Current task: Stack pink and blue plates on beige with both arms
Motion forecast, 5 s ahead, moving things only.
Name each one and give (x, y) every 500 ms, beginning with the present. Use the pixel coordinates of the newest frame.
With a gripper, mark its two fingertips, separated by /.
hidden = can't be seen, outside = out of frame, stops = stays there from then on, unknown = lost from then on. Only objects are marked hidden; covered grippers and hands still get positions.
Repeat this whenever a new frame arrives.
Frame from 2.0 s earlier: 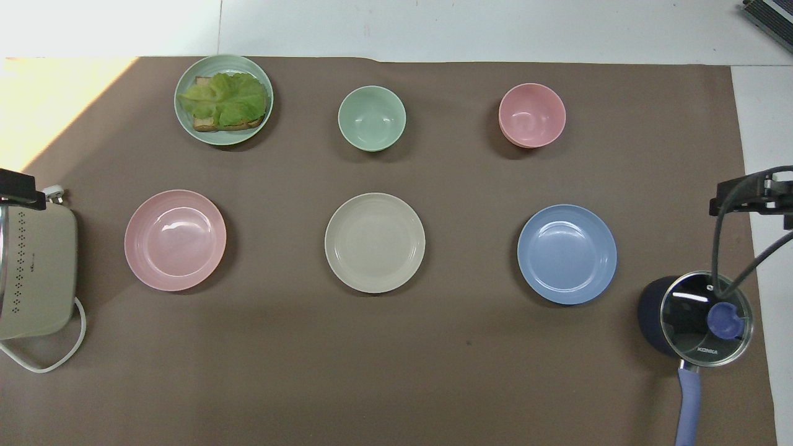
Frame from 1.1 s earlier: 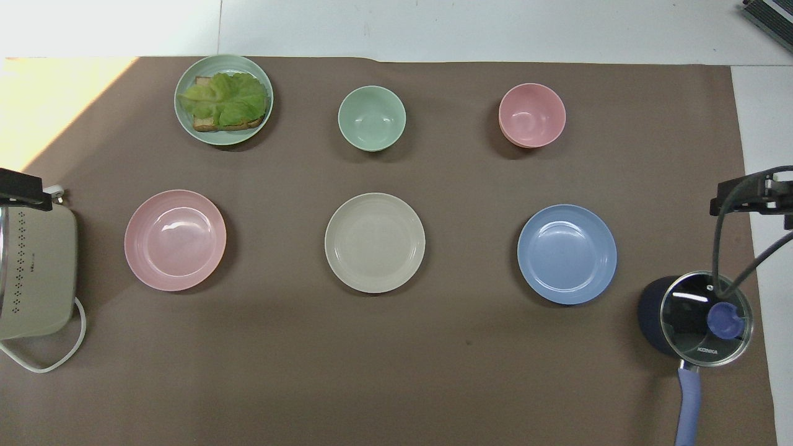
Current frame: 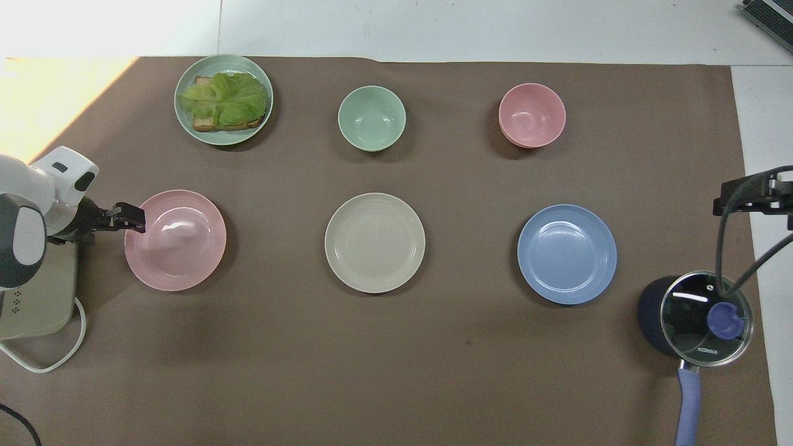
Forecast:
pink plate: (175, 240) (175, 240) (175, 240) (173, 242) (177, 255) (274, 232) (347, 233) (368, 239) (374, 243) stops
robot's left gripper: (139, 225)/(92, 237) (134, 242)/(88, 256) (140, 253)/(104, 264) (125, 261)/(123, 262) (114, 260)/(111, 261) (235, 249)/(232, 250) (307, 251)/(305, 252) (328, 260)/(326, 261) (338, 247)/(305, 259) (226, 187)/(177, 203) (113, 181)/(50, 187)
robot's right gripper: (791, 221)/(720, 208) (792, 221)/(721, 208) (792, 221)/(722, 208) (792, 221)/(722, 208) (792, 221)/(722, 208) (792, 221)/(722, 208) (792, 221)/(722, 208) (792, 221)/(722, 208) (792, 221)/(722, 208) outside/(722, 205) (765, 198)/(700, 186)

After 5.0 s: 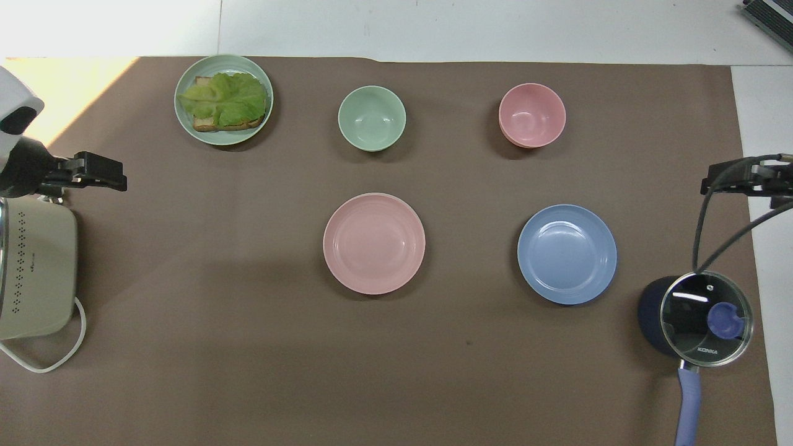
blue plate: (566, 254) (566, 254) (566, 254) (566, 254) (566, 252) (563, 247) (551, 238) (515, 221) (449, 226) (403, 236) (381, 240)
robot's left gripper: (117, 181)/(54, 188) (97, 184)/(29, 190) stops
robot's right gripper: (770, 199)/(704, 186) (700, 195)/(647, 185) (657, 216)/(610, 208) (624, 242)/(587, 237) (617, 242)/(598, 241) (611, 244)/(604, 244) (607, 234)/(603, 234) (573, 214)/(570, 214) (492, 223)/(489, 223) (438, 237)/(435, 237) (433, 232)/(418, 231)

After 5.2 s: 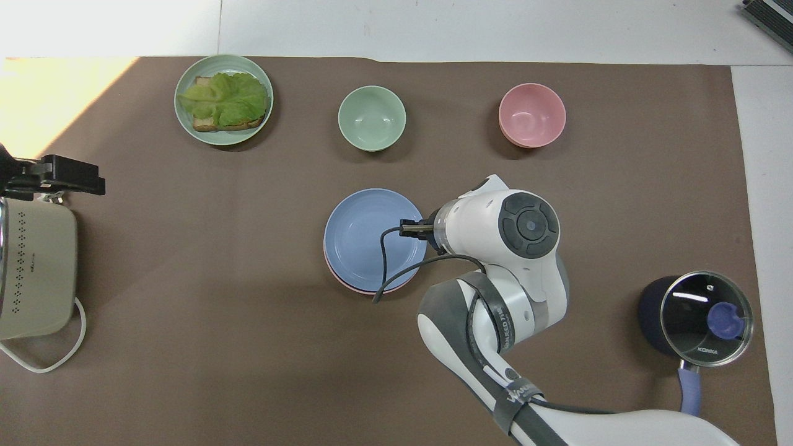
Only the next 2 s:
robot's right gripper: (440, 230)/(411, 228) (509, 215)/(462, 206) (678, 205)/(623, 186) (762, 216)/(695, 198) (743, 214)/(672, 201)

